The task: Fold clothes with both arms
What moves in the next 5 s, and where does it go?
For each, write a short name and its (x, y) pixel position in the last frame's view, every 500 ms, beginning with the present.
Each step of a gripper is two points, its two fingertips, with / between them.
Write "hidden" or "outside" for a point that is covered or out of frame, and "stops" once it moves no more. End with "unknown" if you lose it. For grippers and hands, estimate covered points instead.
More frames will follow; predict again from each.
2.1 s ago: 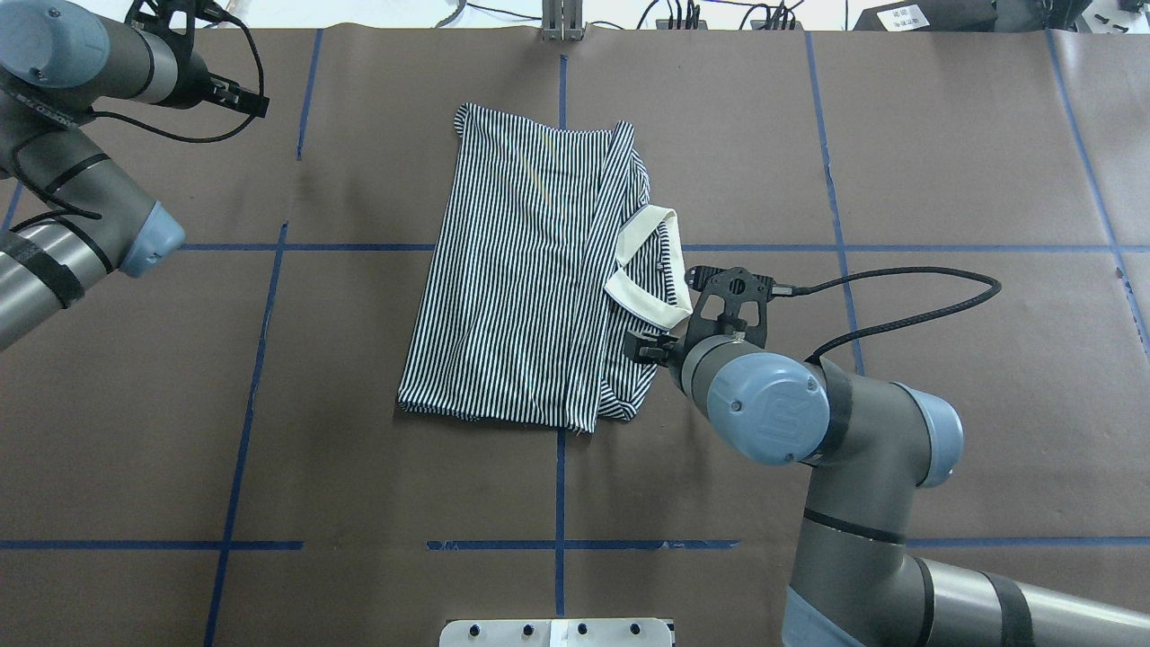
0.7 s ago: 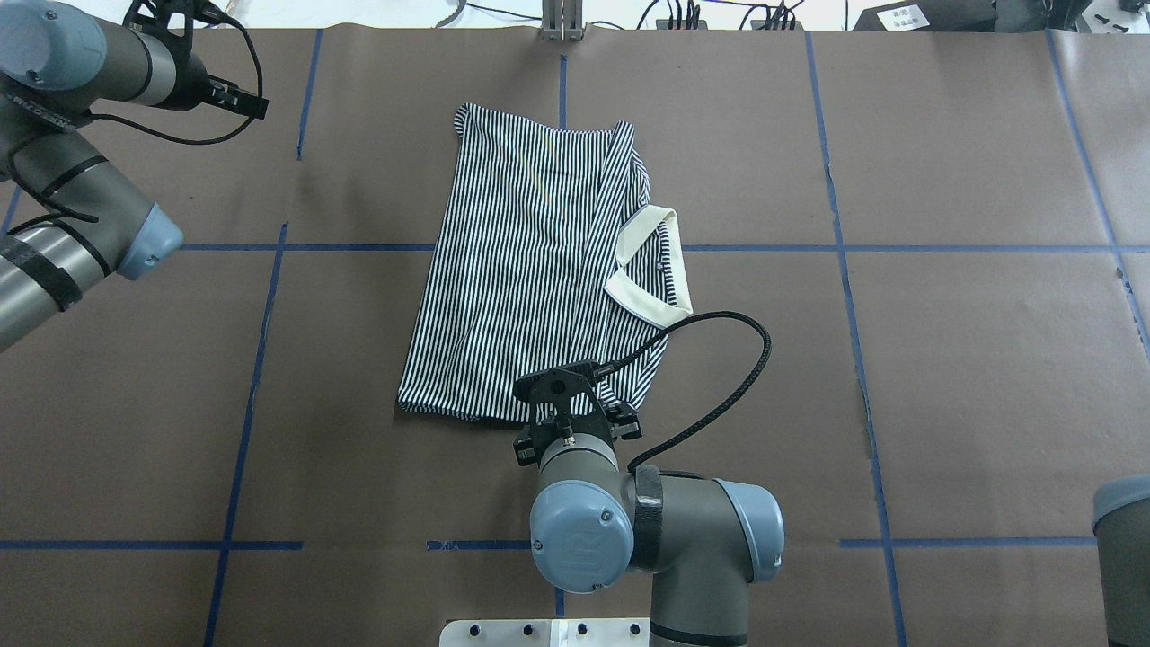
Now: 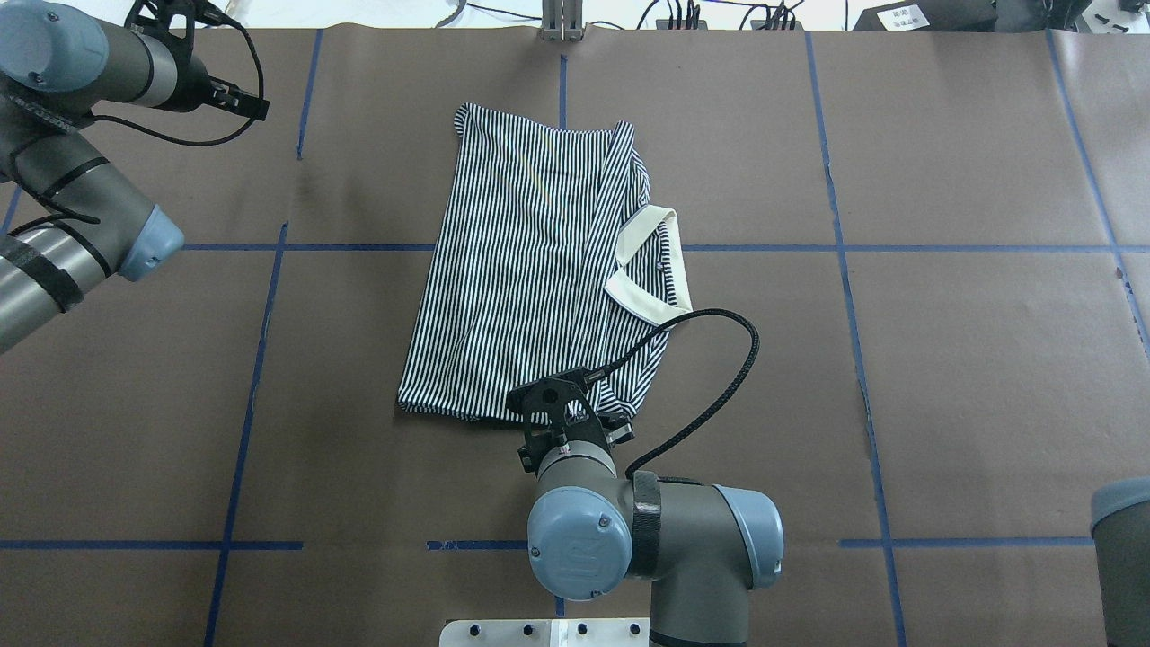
striped shirt with white collar: (537, 273) (538, 273) (542, 275) (559, 294) stops
robot's left gripper: (206, 83)/(264, 108) (212, 89)/(270, 113) (215, 91)/(273, 115) (216, 92)/(273, 116) (216, 92)/(274, 116) (215, 95)/(272, 119) (217, 103)/(274, 128) stops
robot's right gripper: (567, 422)/(583, 417) (572, 416)/(578, 414) (636, 412)/(637, 411) (676, 438)/(680, 437) (673, 453)/(719, 447) (648, 409)/(718, 398) (622, 388)/(690, 374) (633, 401)/(660, 394) (636, 408)/(658, 401) (648, 406)/(653, 404) (663, 404)/(663, 404)

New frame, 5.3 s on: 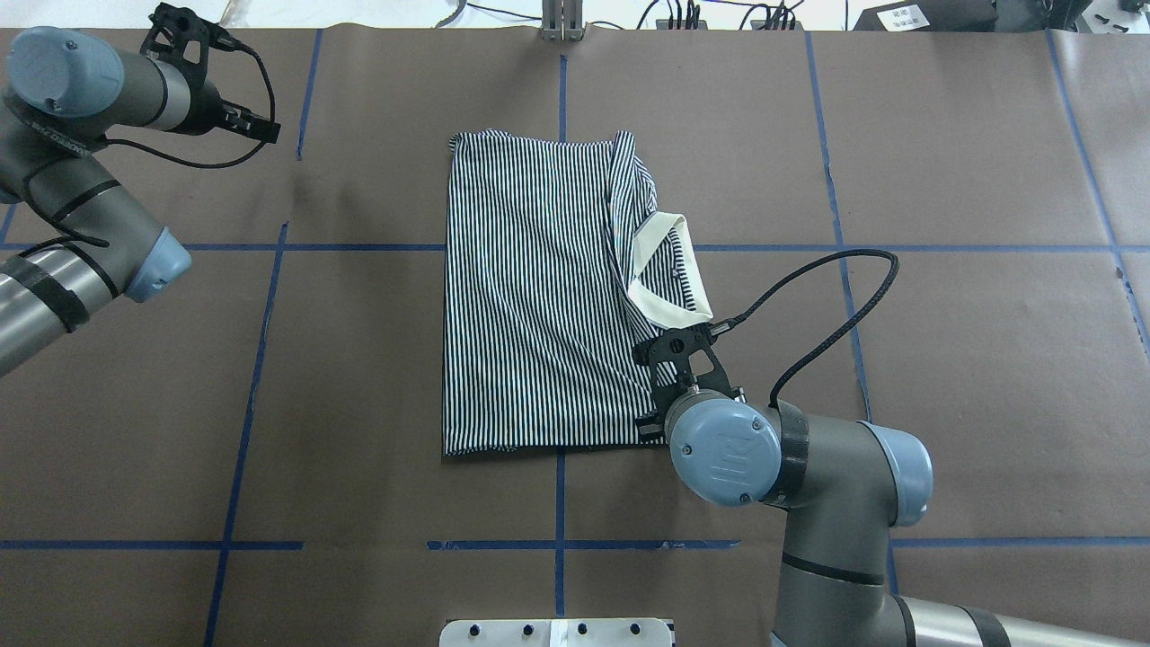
robot's right gripper: (681, 406)/(681, 406) (693, 420)/(693, 420) (664, 406)/(709, 398) (629, 327)/(696, 318) (607, 287)/(671, 279) (625, 290)/(688, 278) (676, 279)/(738, 263) (693, 264)/(755, 248) (645, 239)/(710, 226) (630, 237)/(691, 223) (632, 247)/(692, 232)

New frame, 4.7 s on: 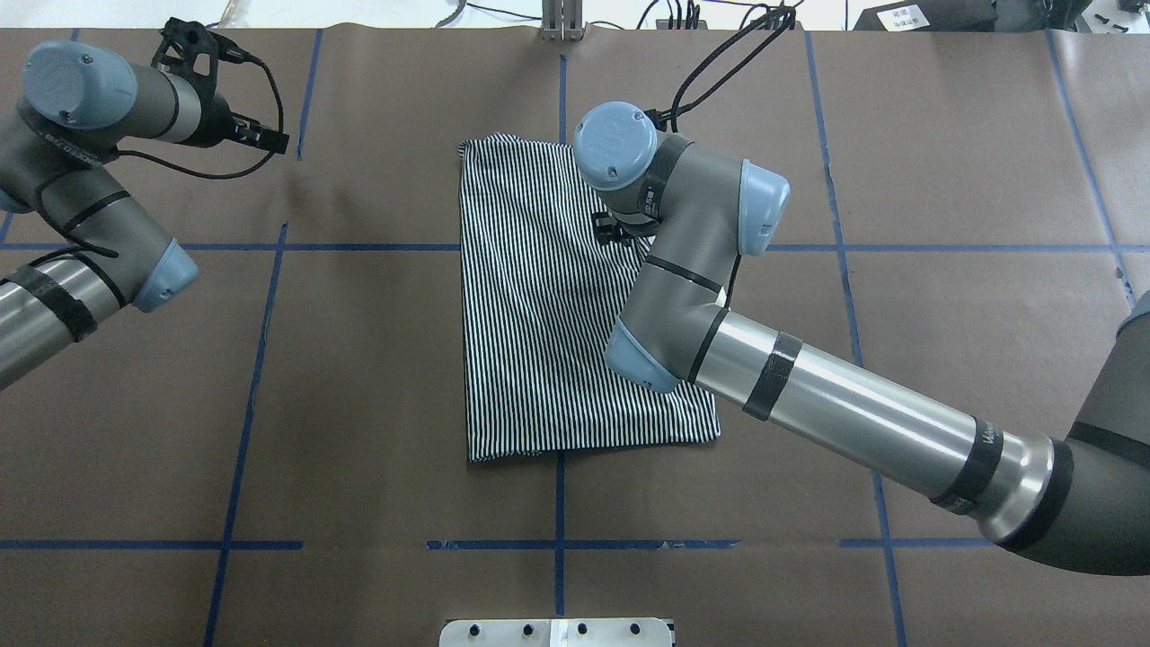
striped shirt with white collar: (584, 300) (584, 300) (584, 300) (591, 297) (600, 293) (610, 289) stops
robot's left gripper: (227, 120)/(284, 142) (227, 121)/(283, 143) (227, 120)/(284, 142) (229, 118)/(285, 141) (243, 114)/(299, 136) (293, 152)/(349, 162) (380, 299)/(435, 290) (457, 393)/(486, 374) (482, 425)/(508, 406) (494, 435)/(520, 416) (500, 438)/(527, 418)
robot's right gripper: (629, 241)/(689, 226) (641, 248)/(699, 231) (674, 234)/(733, 215) (728, 220)/(787, 199) (711, 192)/(777, 175) (742, 212)/(806, 218) (811, 249)/(861, 277) (782, 266)/(830, 304) stops

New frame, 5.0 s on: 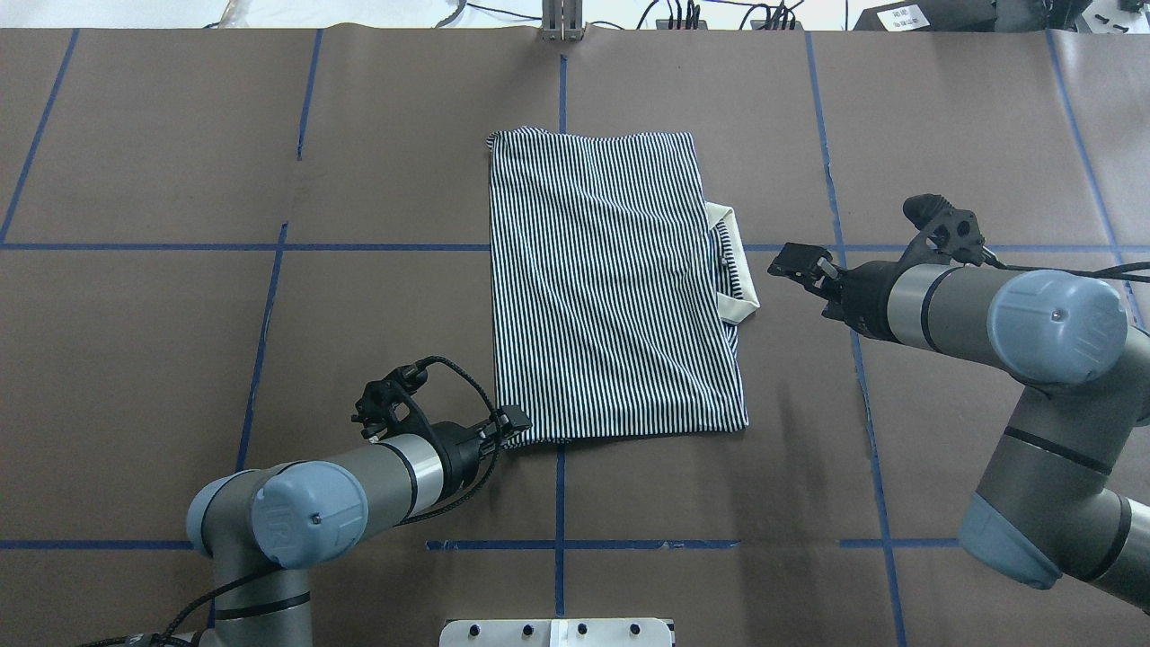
robot's left gripper: (500, 438)/(527, 418) (498, 439)/(526, 419) (496, 439)/(526, 419) (496, 439)/(526, 419) (497, 439)/(526, 420) (505, 439)/(529, 422) (516, 431)/(517, 430) stops
robot's right gripper: (773, 267)/(823, 306) (772, 266)/(821, 305) (770, 266)/(820, 305) (770, 266)/(820, 305) (771, 266)/(820, 305) (771, 266)/(821, 305) (772, 267)/(821, 306) (755, 277)/(800, 315) (686, 323)/(733, 360) (671, 365)/(714, 397) (676, 386)/(718, 415)

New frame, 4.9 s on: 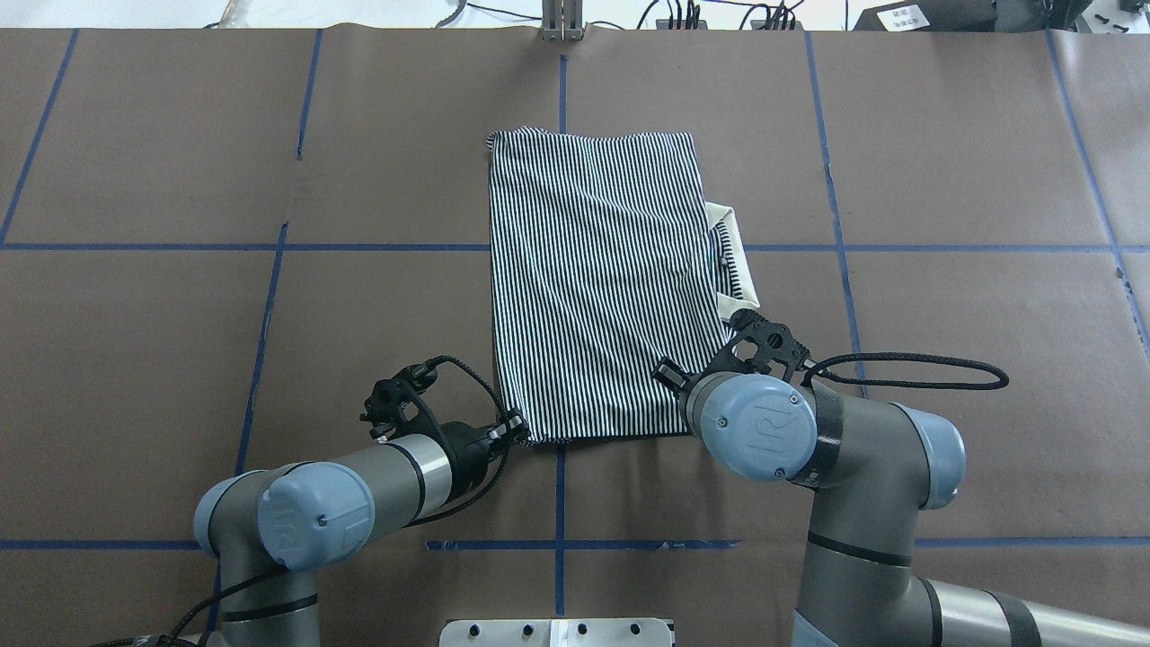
robot's right gripper: (674, 381)/(717, 411) (677, 392)/(719, 421) (678, 397)/(719, 425) (680, 393)/(712, 415) (691, 394)/(691, 394) (697, 379)/(718, 392) (679, 368)/(740, 399) (681, 374)/(737, 403) (684, 379)/(735, 404) (686, 382)/(727, 402) (685, 386)/(725, 406)

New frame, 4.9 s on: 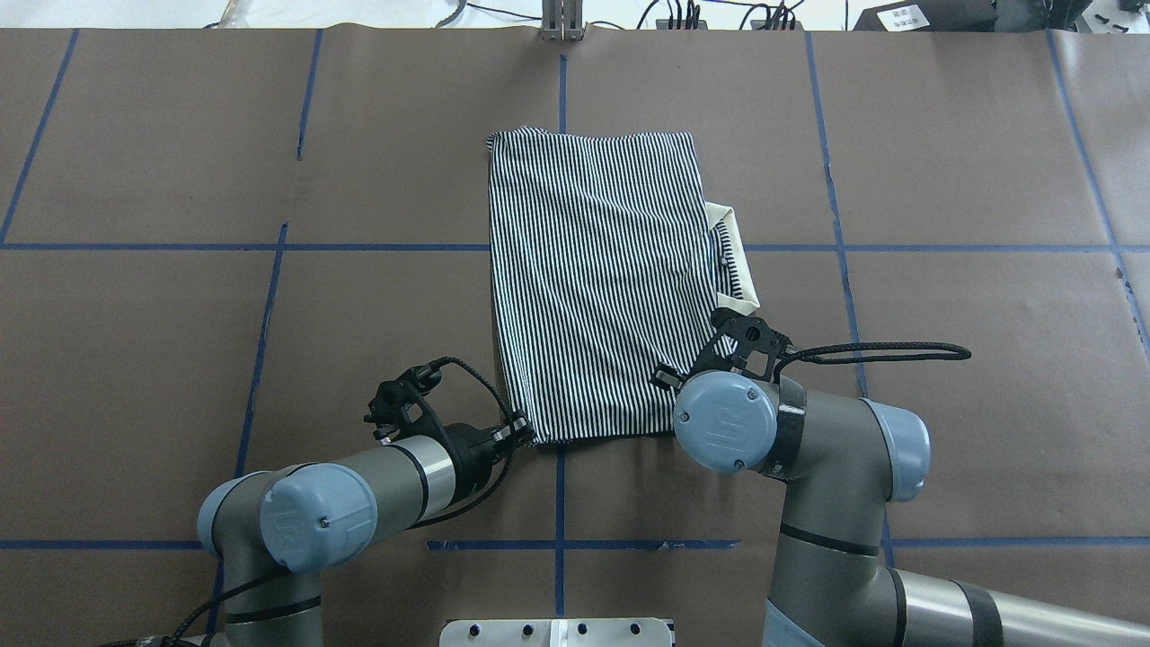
striped shirt with white collar: (613, 288) (613, 288) (613, 288) (613, 288) (613, 288) (613, 288) (613, 288) (613, 288) (613, 289) (611, 290) (598, 314)
robot's right gripper: (686, 384)/(725, 404) (686, 388)/(723, 406) (696, 393)/(706, 398) (699, 395)/(700, 395) (692, 389)/(719, 402) (686, 387)/(726, 407) (686, 388)/(725, 407) (689, 389)/(724, 407) (695, 392)/(716, 403) (694, 387)/(698, 389) (686, 379)/(690, 382)

